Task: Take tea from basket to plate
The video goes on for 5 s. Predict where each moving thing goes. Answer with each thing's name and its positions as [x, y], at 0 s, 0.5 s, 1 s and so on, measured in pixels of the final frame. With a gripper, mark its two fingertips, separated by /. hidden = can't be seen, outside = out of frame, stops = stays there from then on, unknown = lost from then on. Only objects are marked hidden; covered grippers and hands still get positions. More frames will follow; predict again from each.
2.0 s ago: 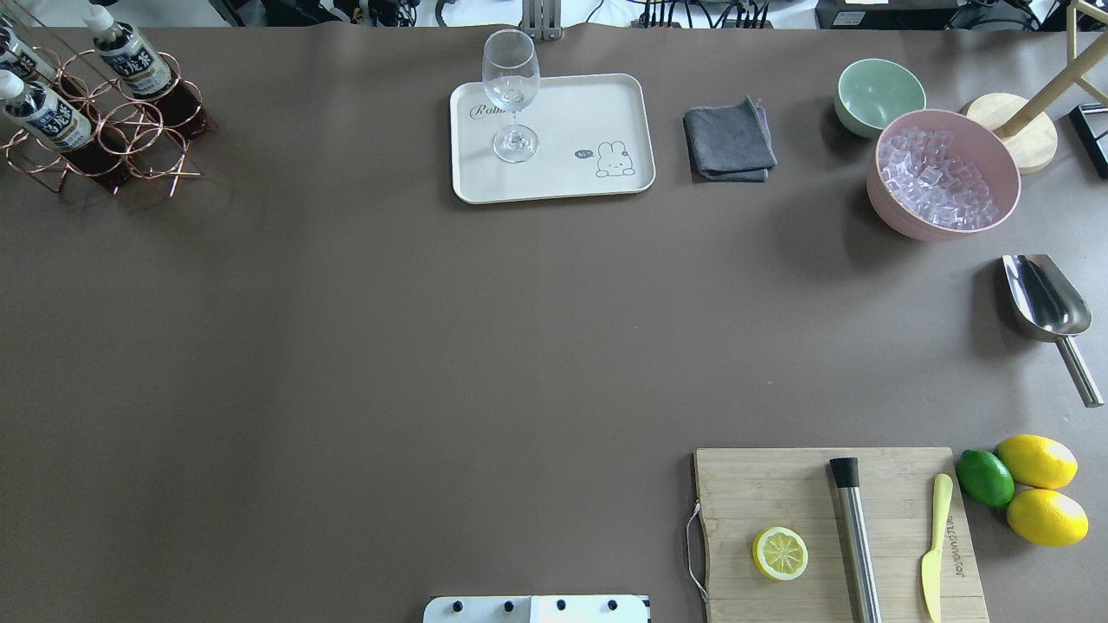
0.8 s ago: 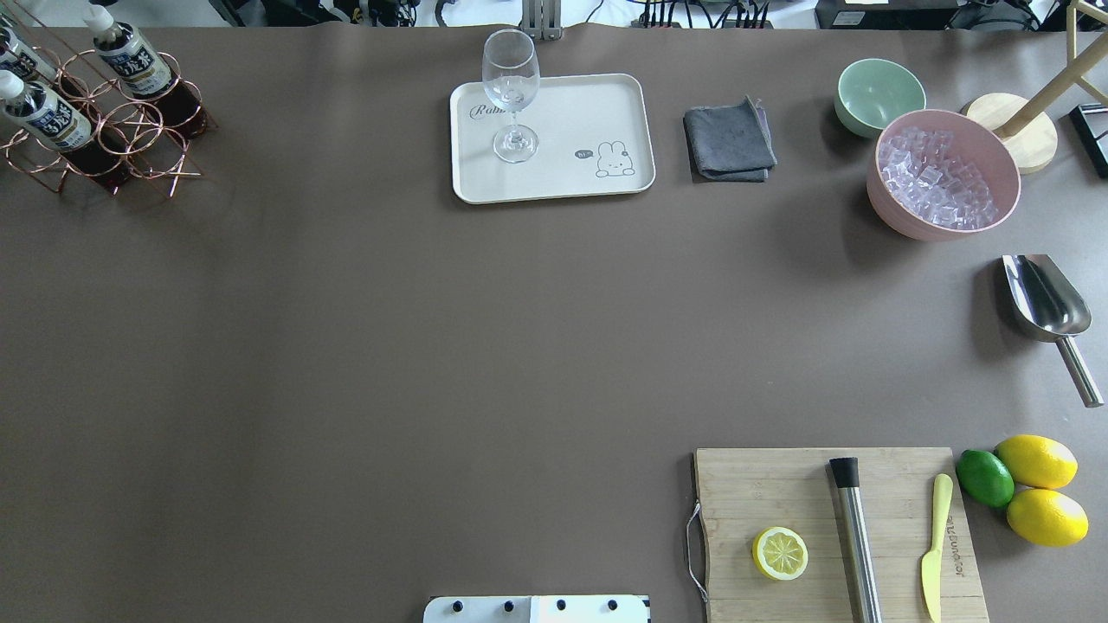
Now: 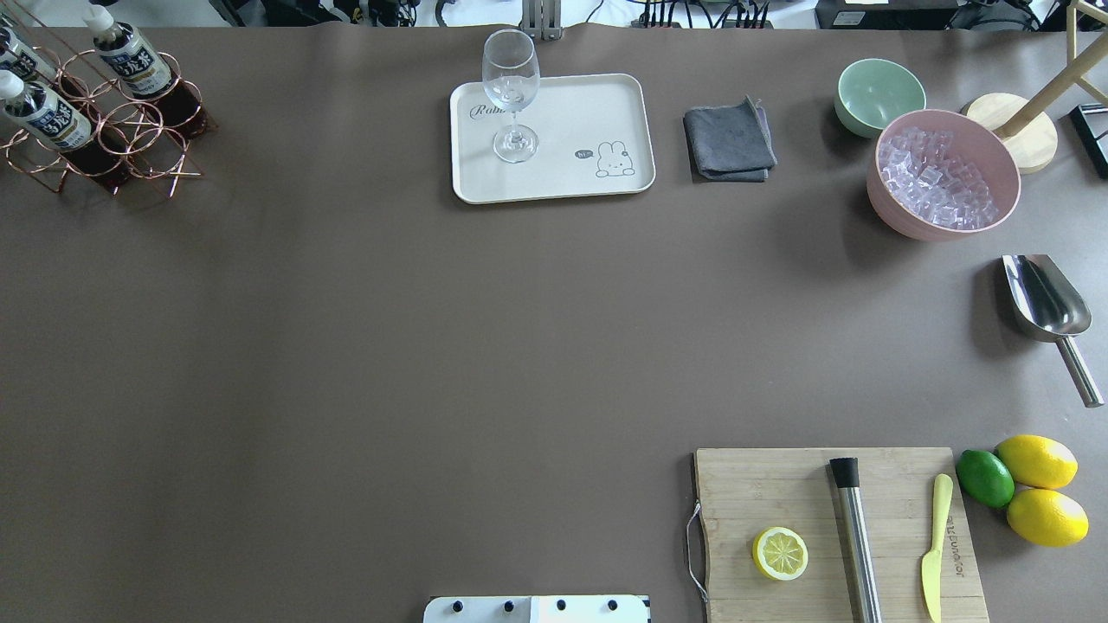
robot's right gripper: outside outside outside outside outside outside [1056, 236]/[1095, 213] [927, 233]/[953, 198] [789, 236]/[809, 190] [737, 236]/[756, 186] [709, 212]/[724, 156]

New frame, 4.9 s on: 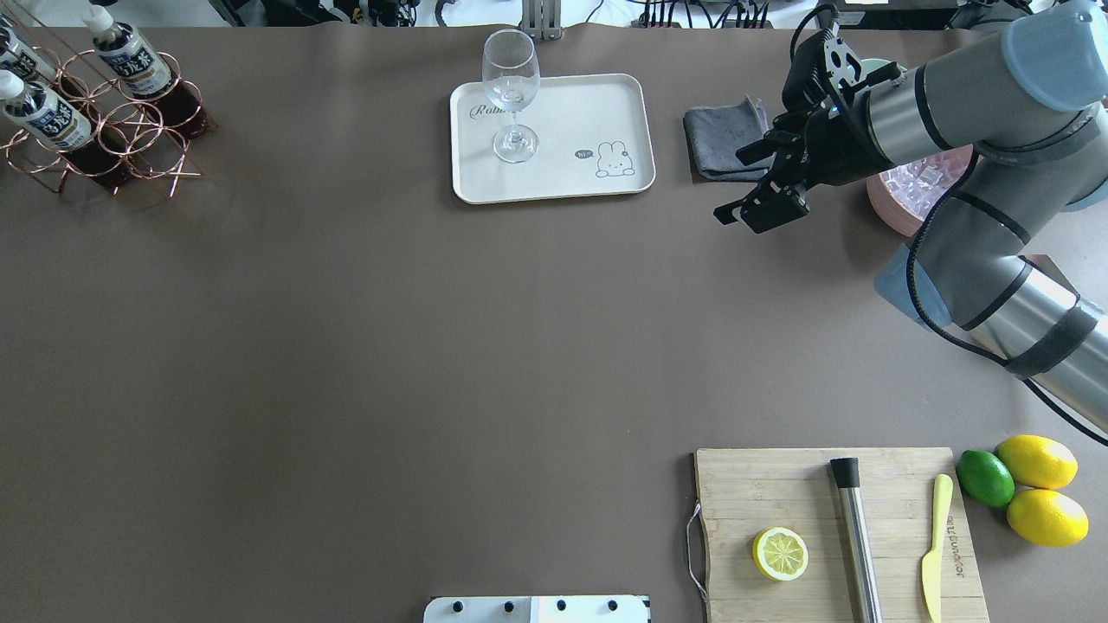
tea bottle with white cap: [151, 78] [151, 78] [151, 78] [151, 78] [151, 78] [152, 79] [188, 79] [278, 163] [443, 206] [547, 265] [593, 301]
tea bottle with white cap: [67, 133] [67, 133] [67, 133] [67, 133] [67, 133] [63, 133] [94, 147] [182, 243] [370, 289] [481, 343] [526, 377]
tea bottle with white cap: [29, 71] [29, 71] [29, 71] [29, 71] [29, 71] [27, 68] [49, 77] [122, 168] [297, 223] [405, 279] [450, 310]
copper wire basket: [99, 114] [99, 114] [99, 114] [99, 114] [99, 114] [97, 115] [125, 122] [200, 215] [380, 264] [485, 316] [529, 349]
robot's left gripper: outside outside outside outside outside outside outside [67, 49]/[69, 24] [294, 148]/[292, 125] [458, 232]/[456, 210] [515, 280]/[512, 258]
robot's right gripper: [715, 215]/[733, 161] [692, 209]/[702, 145] [689, 243]/[690, 174] [697, 266]/[694, 197] [701, 268]/[698, 199] [710, 268]/[708, 199] [712, 266]/[710, 198] stops

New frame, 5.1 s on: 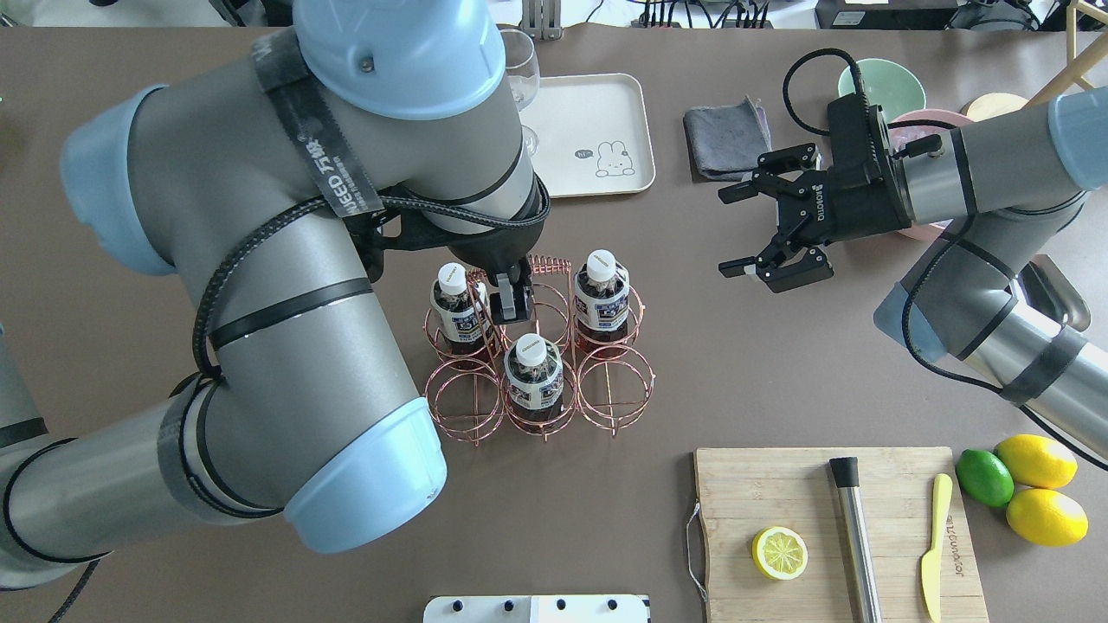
robot's right gripper: [720, 268]/[718, 200] [720, 268]/[718, 200] [718, 270]/[714, 200] [714, 277]/[709, 205] [702, 282]/[697, 210] [660, 303]/[660, 229] [627, 321]/[628, 246] [607, 305]/[612, 234] [592, 293]/[597, 238] [586, 289]/[589, 263] [597, 258]/[600, 231]

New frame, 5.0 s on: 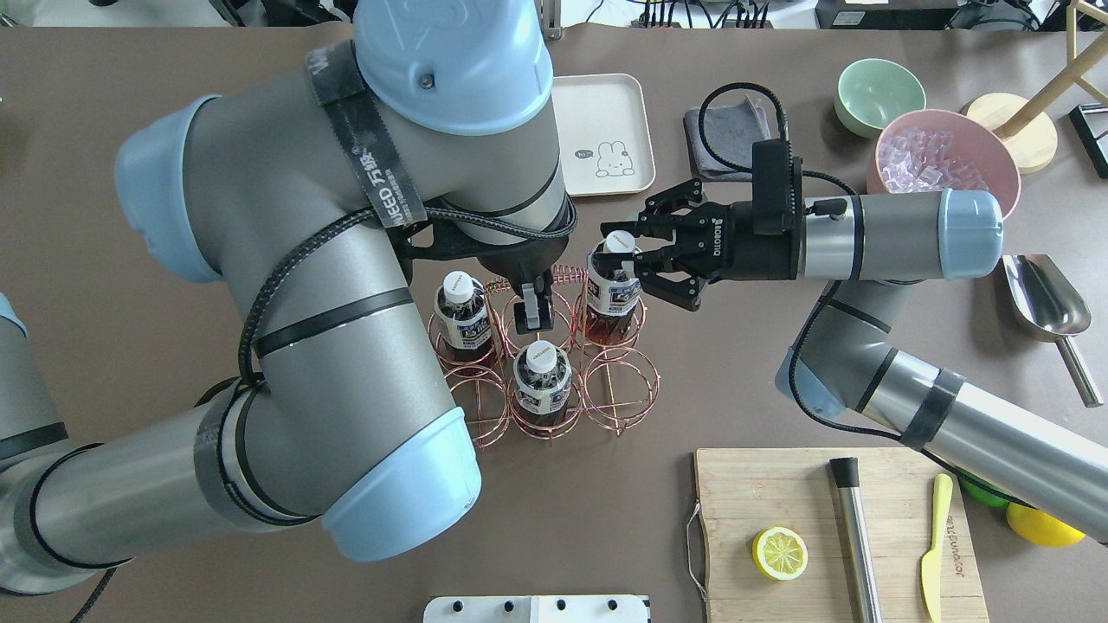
tea bottle with white cap: [613, 284] [630, 212] [664, 144] [677, 88] [665, 67] [635, 78] [620, 95] [614, 104] stops
tea bottle with white cap: [542, 386] [547, 384] [547, 384] [541, 362] [485, 313] [388, 271] [226, 186] [93, 126] [47, 114] [40, 124] [42, 130]
tea bottle with white cap: [464, 318] [464, 320] [464, 320] [464, 298] [407, 249] [328, 203] [183, 120] [58, 65] [18, 61] [12, 76] [15, 85]
copper wire basket: [544, 356] [545, 355] [545, 355] [544, 335] [488, 285] [399, 244] [248, 168] [123, 114] [83, 102] [76, 113] [77, 117]
robot's left gripper: [543, 295]/[540, 273] [544, 300]/[541, 278] [543, 298]/[541, 277] [524, 260]/[521, 238] [455, 198]/[452, 175] [330, 140]/[332, 117] [94, 22]/[100, 1] outside outside outside outside
robot's right gripper: [597, 257]/[600, 230] [628, 155]/[632, 129] [665, 76]/[673, 51] [661, 30]/[675, 11] [648, 8]/outside [619, 17]/[638, 5] [606, 44]/[625, 33] [603, 49]/[623, 36] [594, 55]/[647, 24] [621, 46]/[669, 10] [660, 87]/[704, 58]

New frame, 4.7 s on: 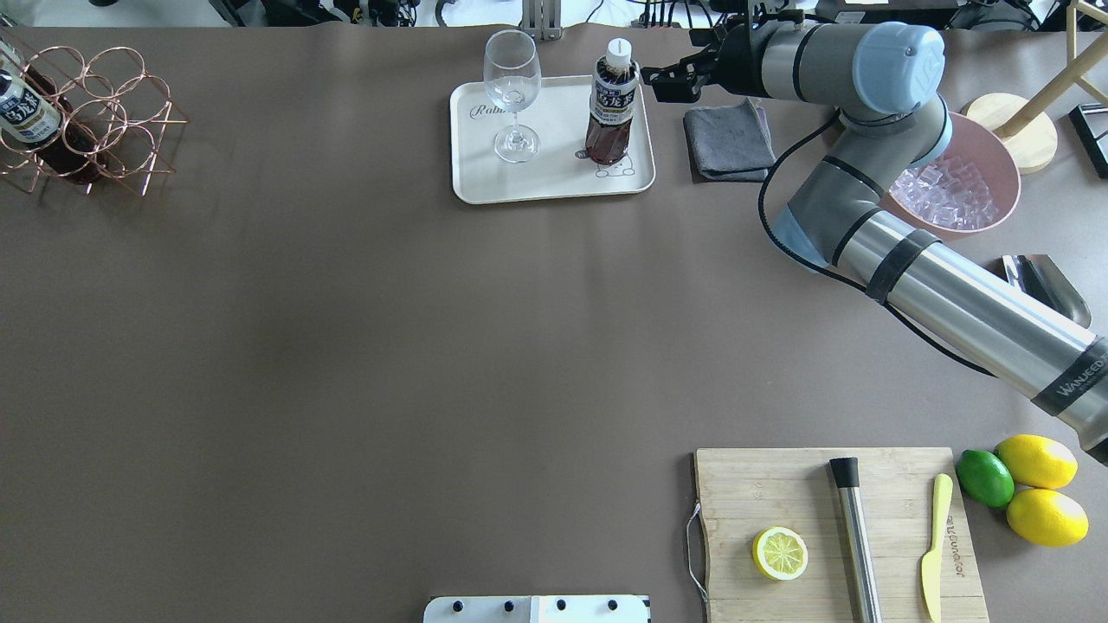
tea bottle with white cap: [40, 121] [45, 137] [49, 143] [53, 148] stops
copper wire basket: [74, 109] [79, 123] [84, 126] stops
robot's right gripper: [638, 73]/[682, 39] [694, 100]/[738, 76] [797, 137]/[845, 117] [938, 188]/[990, 175] [1060, 234]/outside outside outside outside outside outside outside

